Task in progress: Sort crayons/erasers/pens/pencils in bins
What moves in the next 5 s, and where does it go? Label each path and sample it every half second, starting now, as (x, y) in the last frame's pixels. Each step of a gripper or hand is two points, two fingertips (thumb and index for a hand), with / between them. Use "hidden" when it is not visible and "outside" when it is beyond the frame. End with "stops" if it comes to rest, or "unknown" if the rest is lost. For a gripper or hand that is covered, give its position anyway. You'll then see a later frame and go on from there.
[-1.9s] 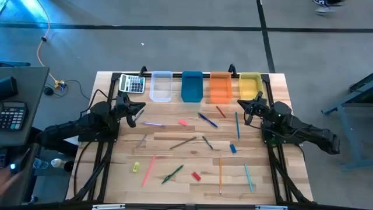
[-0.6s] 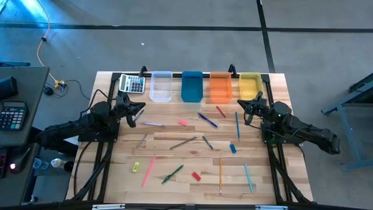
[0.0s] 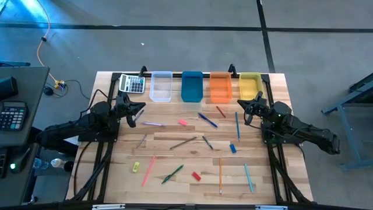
blue pencil: (237, 126) (237, 126) (237, 126) (237, 126) (237, 126) (238, 126) (239, 126) (236, 125) (227, 113) (220, 89) (220, 80)
robot's right gripper: (237, 101)/(237, 101) (239, 98)/(239, 98) (236, 100)/(236, 100) (237, 109)/(237, 109) (237, 122)/(239, 121) (236, 125)/(240, 124) (238, 125)/(240, 124) (237, 126)/(237, 126) (222, 115)/(222, 114) (217, 80)/(217, 80) (218, 79)/(219, 78)

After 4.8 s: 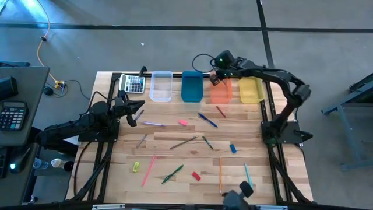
blue pencil: (220, 78) (220, 83) (220, 85) (220, 85) (219, 88) stops
robot's left gripper: (145, 102)/(145, 102) (145, 102)/(145, 102) (145, 102)/(145, 102) (145, 102)/(145, 102) (145, 101)/(145, 101) (147, 106)/(147, 106) (152, 105)/(152, 105) (144, 102)/(144, 102) (142, 108)/(143, 109) (139, 111)/(142, 114) (141, 113)/(143, 115)
robot's right gripper: (217, 75)/(218, 75) (218, 82)/(218, 82) (219, 84)/(219, 84) (218, 84)/(219, 84) (217, 85)/(220, 83) (212, 81)/(212, 80) (215, 87)/(215, 87) (212, 93)/(212, 93) stops

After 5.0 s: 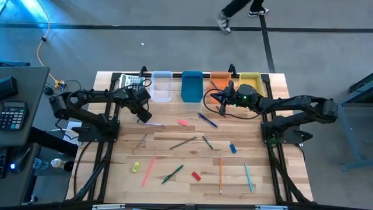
gray crayon: (140, 116) (140, 116) (145, 114) (159, 107) (179, 94) (192, 86) (193, 87) (194, 89) (195, 94) stops
robot's left gripper: (141, 113)/(143, 115) (142, 114)/(142, 114) (145, 113)/(145, 113) (163, 103)/(163, 103) (182, 90)/(182, 90) (196, 81)/(196, 81) (194, 84)/(194, 84) (193, 84)/(194, 85) (194, 82)/(194, 82) (188, 90)/(188, 90) (174, 98)/(174, 98)

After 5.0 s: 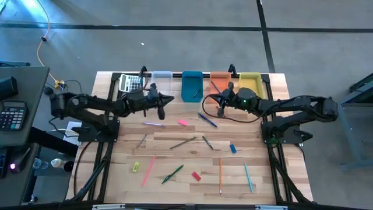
robot's left gripper: (174, 98)/(174, 98) (165, 100)/(165, 100) stops
robot's right gripper: (209, 96)/(209, 96) (208, 103)/(208, 103) (220, 119)/(220, 119) (231, 131)/(231, 131) (234, 143)/(234, 143) (234, 145)/(238, 144) (233, 147)/(240, 145) (230, 150)/(236, 148) (231, 149)/(235, 148) (227, 146)/(229, 145) (223, 129)/(225, 128)

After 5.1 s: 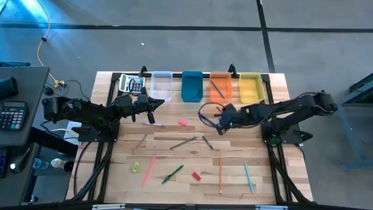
robot's right gripper: (220, 122)/(222, 121) (212, 107)/(213, 105) (213, 97)/(215, 95) (235, 87)/(237, 86) (247, 82)/(250, 81) (244, 85)/(247, 84) (244, 84)/(246, 84) (244, 83)/(248, 82) (243, 79)/(245, 78) (228, 83)/(228, 83) (223, 87)/(223, 87)

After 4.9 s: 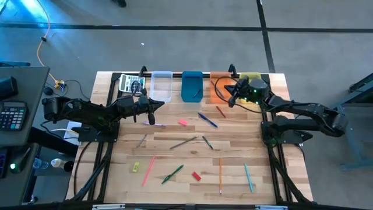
human hand: outside outside outside outside outside (180, 11)/(180, 16) (212, 13)/(216, 20) outside outside outside outside
robot's left gripper: (165, 103)/(165, 103) (163, 100)/(163, 100) (162, 100)/(162, 100) (168, 111)/(168, 111) (167, 121)/(167, 121) (163, 117)/(163, 117) (163, 114)/(163, 114) (165, 112)/(166, 113) (168, 110)/(168, 110) stops
robot's right gripper: (224, 87)/(224, 87) (224, 86)/(224, 86) (226, 86)/(226, 86) (218, 103)/(218, 103) (216, 116)/(216, 116) (217, 108)/(217, 108) (220, 98)/(220, 98) (219, 103)/(219, 103) (215, 120)/(216, 119) (214, 126)/(217, 122) (214, 125)/(215, 123)

